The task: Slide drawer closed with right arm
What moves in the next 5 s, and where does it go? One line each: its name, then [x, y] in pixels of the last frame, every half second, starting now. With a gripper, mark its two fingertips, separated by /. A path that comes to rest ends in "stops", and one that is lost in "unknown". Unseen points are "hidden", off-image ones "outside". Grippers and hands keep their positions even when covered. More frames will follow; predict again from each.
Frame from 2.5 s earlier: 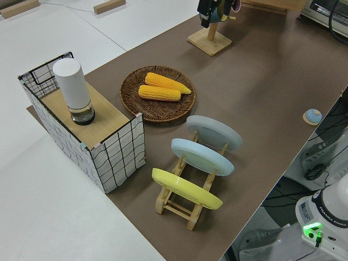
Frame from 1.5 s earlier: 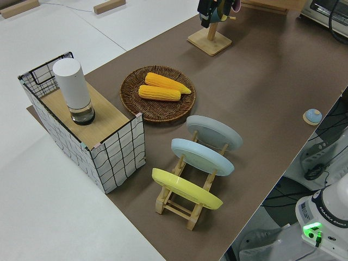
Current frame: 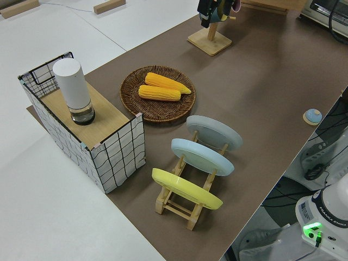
robot gripper: outside outside outside outside outside outside [273, 1]/[276, 1] [270, 2]/[273, 3] [267, 2]/[269, 3] [263, 2]/[265, 2] outside

